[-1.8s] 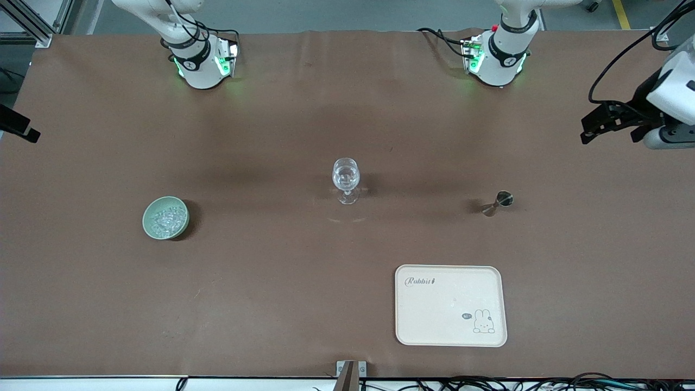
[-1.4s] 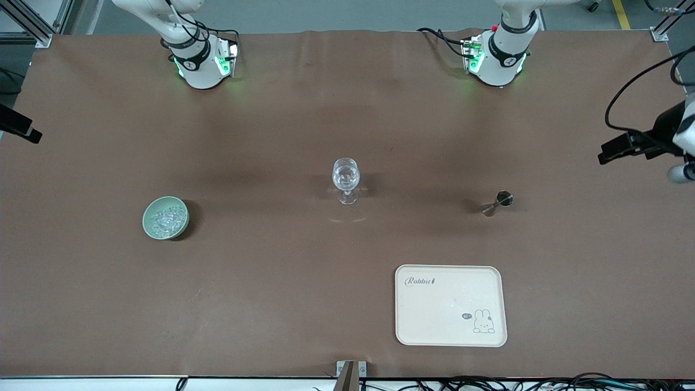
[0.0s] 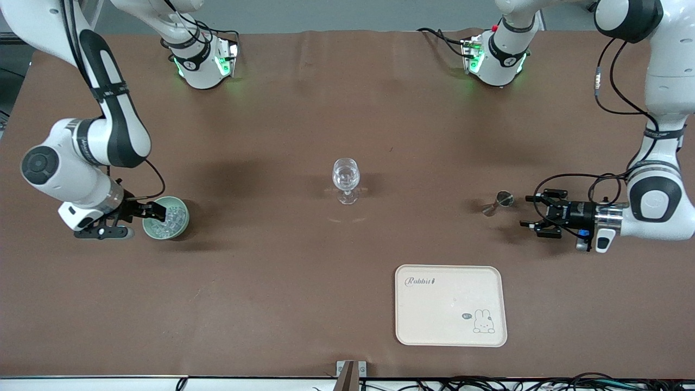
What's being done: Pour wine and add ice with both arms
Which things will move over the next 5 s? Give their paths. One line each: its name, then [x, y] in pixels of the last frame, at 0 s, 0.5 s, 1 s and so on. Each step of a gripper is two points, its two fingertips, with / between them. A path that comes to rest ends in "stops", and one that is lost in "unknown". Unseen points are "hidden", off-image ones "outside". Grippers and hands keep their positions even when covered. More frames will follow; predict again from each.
metal jigger: [497, 203] [497, 203] [497, 203] [497, 205] [496, 207] [479, 211] [442, 209] [400, 192] [371, 176] [362, 171] [357, 167]
robot's left gripper: [520, 222]/[525, 199] [502, 219]/[506, 197] [495, 215]/[498, 196] [490, 211]/[493, 198] [489, 210]/[491, 203] [476, 215]/[477, 209] [438, 217]/[439, 210] [394, 200]/[395, 192] [375, 185]/[376, 178] [372, 182]/[374, 175] [368, 177]/[369, 171]
robot's right gripper: [132, 220]/[163, 219] [148, 218]/[171, 217] [156, 220]/[171, 219] [156, 220]/[171, 219] [157, 221]/[170, 220] [158, 221]/[170, 220] [159, 220]/[172, 219] [161, 220]/[171, 219] [155, 222]/[163, 222] [123, 225]/[133, 226] [70, 189]/[82, 190]

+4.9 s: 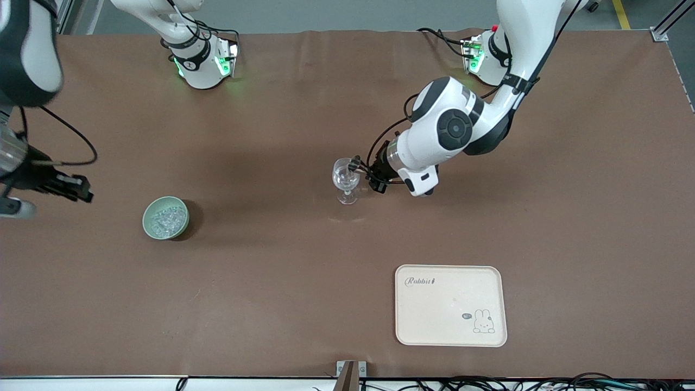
metal jigger: [357, 167] [355, 165] [350, 167] [386, 201] [443, 255] [482, 285] [486, 299] [480, 299] stops
robot's left gripper: [368, 178]/[369, 171] [366, 176]/[368, 169] [358, 175]/[360, 168] [388, 206]/[389, 198] [441, 264]/[440, 256] [482, 294]/[479, 286] [478, 308]/[474, 301] [477, 308]/[472, 299] [503, 317]/[487, 288] [539, 296]/[534, 266] [593, 254]/[615, 232]
robot's right gripper: [79, 198]/[90, 199] [32, 155]/[45, 157] [27, 154]/[41, 155] [56, 150]/[69, 152] [168, 143]/[180, 145] [289, 152]/[299, 155] [333, 157]/[342, 160] [336, 165]/[345, 169] [337, 167]/[346, 170] [337, 168]/[347, 171] [331, 166]/[352, 173]

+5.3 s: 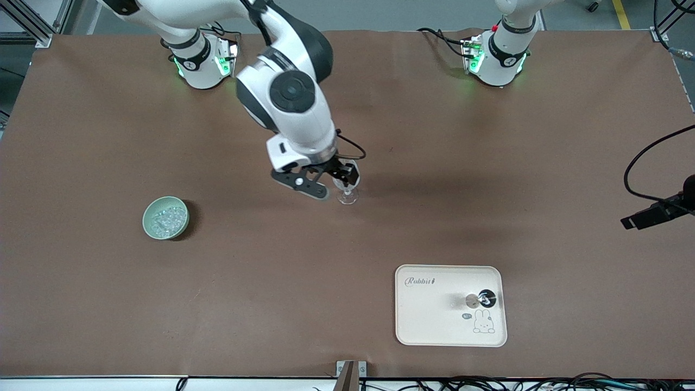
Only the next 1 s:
robot's left gripper: [624, 224]/[657, 209] [612, 183]/[658, 176] [606, 146]/[652, 140]
robot's right gripper: [313, 170]/[345, 183] [211, 182]/[246, 202] [91, 174]/[133, 192]

